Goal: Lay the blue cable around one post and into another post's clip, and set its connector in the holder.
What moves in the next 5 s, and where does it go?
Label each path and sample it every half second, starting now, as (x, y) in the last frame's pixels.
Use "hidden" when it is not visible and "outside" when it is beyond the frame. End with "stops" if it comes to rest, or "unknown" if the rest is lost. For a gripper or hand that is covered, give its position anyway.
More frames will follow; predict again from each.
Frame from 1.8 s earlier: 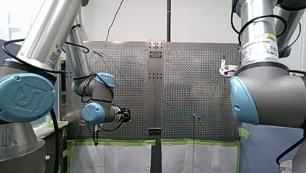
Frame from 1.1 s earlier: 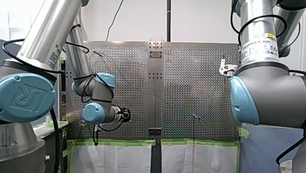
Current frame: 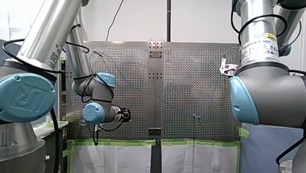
robot's left gripper: (130, 116) (129, 116) (130, 115) (131, 110) stops

